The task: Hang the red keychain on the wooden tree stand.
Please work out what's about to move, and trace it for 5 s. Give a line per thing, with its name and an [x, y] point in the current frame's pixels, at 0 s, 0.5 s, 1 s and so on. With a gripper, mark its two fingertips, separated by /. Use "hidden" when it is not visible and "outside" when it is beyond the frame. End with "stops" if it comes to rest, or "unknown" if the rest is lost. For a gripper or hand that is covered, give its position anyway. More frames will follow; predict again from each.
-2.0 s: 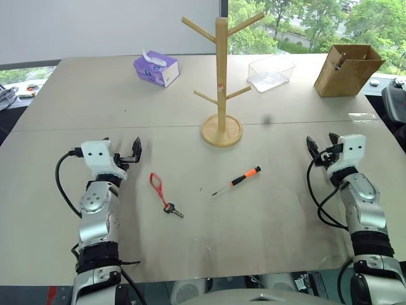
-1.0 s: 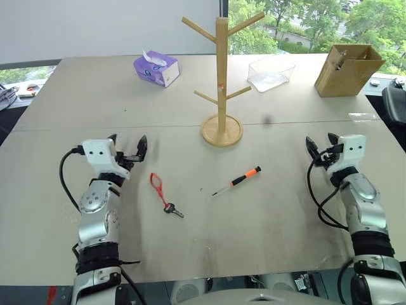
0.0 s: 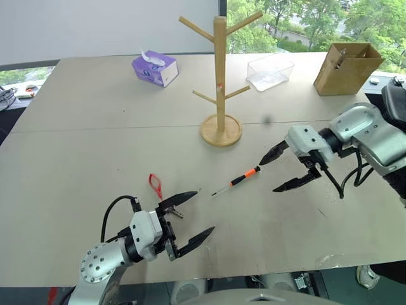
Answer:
orange and black screwdriver: [239, 180] [239, 180] [239, 180] [239, 180] [238, 179] [238, 179] [237, 180] [237, 162] [295, 128] [343, 115] [334, 122]
left gripper: [198, 192]/[215, 226] [196, 190]/[214, 223] [197, 191]/[214, 223] [195, 189]/[213, 220] [195, 187]/[214, 218] [195, 186]/[214, 217] [196, 185]/[215, 215] [197, 181]/[217, 209] [200, 171]/[221, 199] [202, 167]/[223, 195] [202, 165]/[223, 193]
right gripper: [272, 191]/[259, 165] [253, 190]/[240, 168] [247, 189]/[235, 168] [238, 181]/[235, 179] [238, 182]/[234, 175] [242, 190]/[229, 166] [239, 184]/[234, 175] [237, 165]/[235, 160] [293, 131]/[294, 127] [339, 117]/[339, 112] [329, 123]/[324, 112]

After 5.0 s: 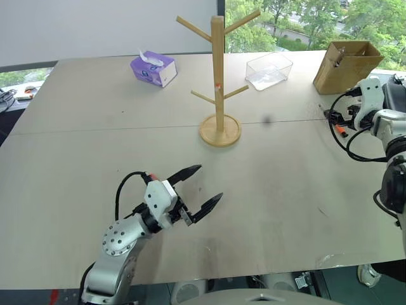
red keychain with key: [164, 196] [164, 196] [164, 196] [164, 196] [165, 195] [167, 192] [174, 160] [193, 112] [214, 105] [228, 93] [227, 102]
left gripper: [202, 165]/[223, 193] [159, 156]/[188, 154] [143, 167]/[174, 163] [142, 184]/[175, 180] [148, 190]/[173, 188] [161, 188]/[167, 188] [170, 159]/[174, 159] [189, 117]/[193, 118] [208, 109]/[213, 111] [227, 94]/[231, 96] [211, 94]/[236, 105]
right gripper: [329, 123]/[324, 112] [284, 178]/[285, 151] [278, 207]/[275, 173] [279, 208]/[275, 174] [277, 205]/[273, 170] [275, 203]/[272, 169] [280, 184]/[278, 148] [287, 145]/[289, 107] [285, 124]/[290, 85] [282, 115]/[289, 77] [281, 117]/[291, 82]

